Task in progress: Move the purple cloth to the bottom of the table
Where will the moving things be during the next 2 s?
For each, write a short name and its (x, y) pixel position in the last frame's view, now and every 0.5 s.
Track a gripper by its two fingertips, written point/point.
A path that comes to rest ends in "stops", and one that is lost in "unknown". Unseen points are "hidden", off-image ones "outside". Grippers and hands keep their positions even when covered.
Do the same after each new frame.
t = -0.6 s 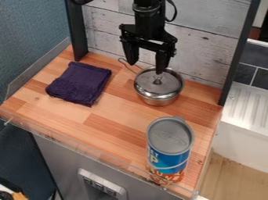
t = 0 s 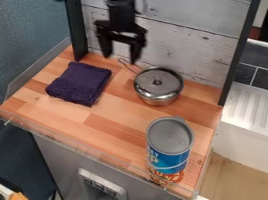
purple cloth: (79, 83) (79, 83) (76, 90) (67, 108) (64, 115)
black robot gripper: (107, 57)/(133, 64) (85, 68)/(110, 71) (69, 81)/(93, 84) (61, 97)/(85, 104) (54, 111)/(79, 120)

